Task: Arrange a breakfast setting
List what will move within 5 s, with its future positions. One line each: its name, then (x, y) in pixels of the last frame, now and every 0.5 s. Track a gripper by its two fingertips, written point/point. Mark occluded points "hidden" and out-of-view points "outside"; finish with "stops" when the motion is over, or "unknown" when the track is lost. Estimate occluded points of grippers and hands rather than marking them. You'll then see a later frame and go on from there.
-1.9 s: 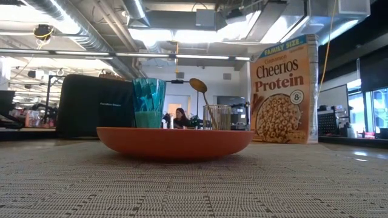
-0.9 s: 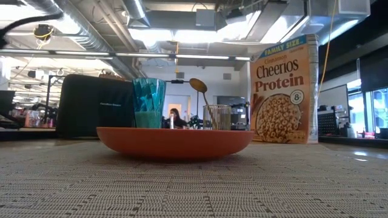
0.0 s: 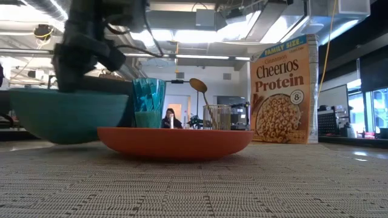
orange plate: (175, 142) (232, 144) (243, 145) (254, 146) (260, 146) stops
teal bowl: (69, 115) (116, 118) stops
slice of bread: (112, 86) hidden hidden hidden hidden (112, 86) (112, 86) (112, 86) (114, 80) (126, 53) (138, 25)
robot's left gripper: (65, 101)/(65, 101) (105, 104)/(106, 104) (112, 106)/(112, 106) (107, 106)/(109, 104) (113, 79)/(120, 73) (121, 42)/(129, 36) (113, 61)/(118, 59) (113, 80)/(116, 78) (114, 82)/(115, 82) (110, 66)/(111, 66) (132, 20)/(132, 19)
robot's right gripper: outside outside outside outside/(268, 0) outside/(267, 1) outside outside outside/(253, 8) (245, 1)/(254, 12) stops

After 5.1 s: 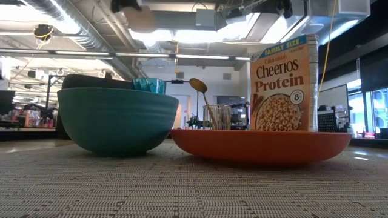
slice of bread: (141, 19) (198, 18) (236, 70) hidden hidden hidden hidden hidden hidden hidden hidden
robot's left gripper: (140, 12)/(140, 12) (194, 10)/(194, 9) (232, 54)/(232, 53) (231, 97)/(232, 94) (202, 75)/(205, 69) (175, 68)/(177, 66) (190, 42)/(192, 39) (195, 37)/(196, 34) (203, 27)/(203, 23) (207, 18)/(211, 13) (210, 1)/outside
robot's right gripper: outside/(251, 11) (248, 3)/(254, 17) (249, 6)/(255, 20) (250, 4)/(255, 19) (256, 3)/(262, 16) (257, 9)/(265, 21) (301, 23)/(314, 42) outside outside outside outside

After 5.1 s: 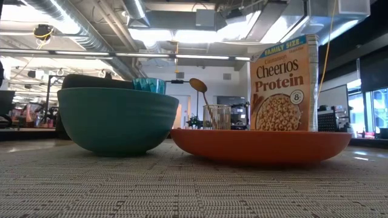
red apple: hidden hidden hidden hidden hidden hidden hidden hidden hidden (281, 34) (300, 76)
robot's left gripper: outside outside outside outside outside outside outside outside outside outside (296, 37)/(296, 36)
robot's right gripper: outside outside outside outside outside outside outside outside outside/(280, 0) outside/(348, 10) outside/(314, 13)

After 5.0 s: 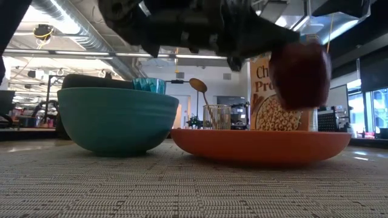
red apple: (300, 76) (296, 104) (292, 116) stops
translucent blue cup: (149, 108) (149, 108) (149, 108) (149, 108) (149, 108) (149, 108) (147, 106) (142, 98) (136, 90) (134, 88) (137, 94)
robot's left gripper: (296, 37)/(296, 36) (296, 65)/(297, 65) (290, 76)/(292, 71) (240, 25)/(244, 14) (172, 31)/(176, 24) (151, 65)/(155, 62) (150, 96)/(152, 95) (149, 98)/(149, 98) (146, 72)/(146, 72) (132, 85)/(132, 85) (138, 86)/(137, 84)
robot's right gripper: outside/(314, 13) outside/(315, 13) outside/(304, 3) outside/(283, 14) (219, 9)/(233, 34) (212, 28)/(228, 46) (213, 29)/(230, 47) (216, 35)/(233, 51) stops

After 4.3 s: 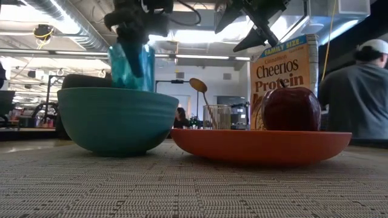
translucent blue cup: (133, 85) (136, 91) (139, 97) (140, 100) stops
wooden spoon: (206, 103) (206, 103) (206, 103) (206, 103) (206, 103) (206, 103) (208, 75) (224, 42) (290, 66) (335, 110) (346, 140)
gold wire utensil holder: (217, 122) (217, 122) (217, 122) (217, 122) (217, 122) (217, 122) (220, 122) (225, 121) stops
robot's left gripper: (141, 75)/(141, 75) (137, 85)/(137, 84) (140, 84)/(139, 81) (148, 46)/(148, 42) (142, 44)/(143, 41) (142, 44)/(143, 41) (146, 42)/(147, 40) (147, 42)/(148, 39) (149, 40)/(151, 36) (160, 28)/(163, 23) (162, 24)/(164, 18)
robot's right gripper: (215, 34)/(233, 51) (215, 34)/(232, 50) (206, 47)/(222, 60) (186, 60)/(199, 62) (190, 85)/(201, 77) (195, 87)/(201, 82) (200, 80)/(200, 79) (205, 30)/(205, 30) (249, 44)/(249, 44) (297, 94)/(297, 94) (302, 121)/(302, 121)

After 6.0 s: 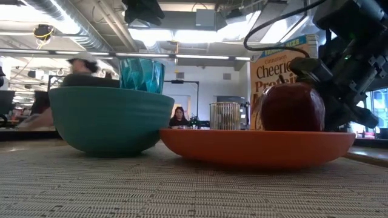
robot's left gripper: (161, 25)/(164, 19) (158, 12)/(161, 6) outside outside (106, 12)/(106, 12) (90, 14)/(90, 14) (100, 27)/(100, 27) (97, 36)/(97, 36) (98, 49)/(98, 49) (92, 45)/(92, 45) (94, 50)/(94, 50)
robot's right gripper: (295, 135)/(300, 138) (271, 55)/(279, 70) outside outside (300, 4)/(300, 4) (313, 14)/(313, 14) (307, 26)/(307, 26) (304, 57)/(304, 57) (304, 60)/(304, 60) (305, 56)/(305, 56) (305, 54)/(305, 54)

